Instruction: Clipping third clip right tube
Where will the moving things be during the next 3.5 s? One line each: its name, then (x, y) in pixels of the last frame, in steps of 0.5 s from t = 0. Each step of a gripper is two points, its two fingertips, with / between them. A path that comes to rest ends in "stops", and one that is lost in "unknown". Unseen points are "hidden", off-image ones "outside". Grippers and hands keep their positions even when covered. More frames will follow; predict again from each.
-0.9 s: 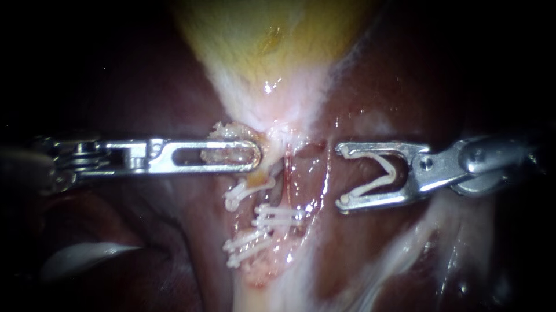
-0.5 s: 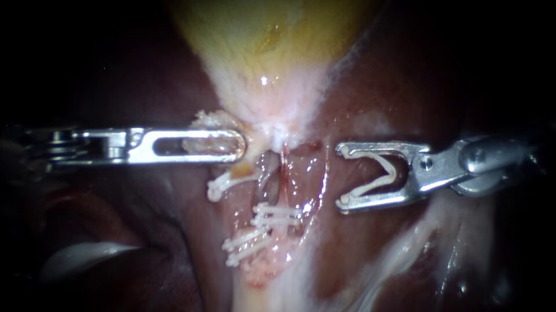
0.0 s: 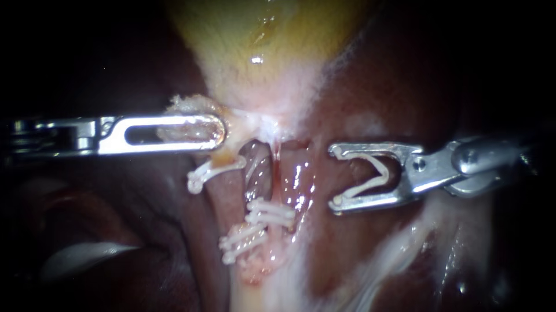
white surgical clip: (361, 176) (329, 175) (296, 173) (279, 173) (279, 177) (279, 177) (279, 178) (284, 174)
right gripper: (329, 149)/(330, 207) (304, 151)/(297, 201) (280, 153)/(264, 194) (255, 155)/(250, 196) (251, 160)/(249, 200) (248, 159)/(248, 200) (248, 168)/(248, 193) (257, 166)/(255, 184)

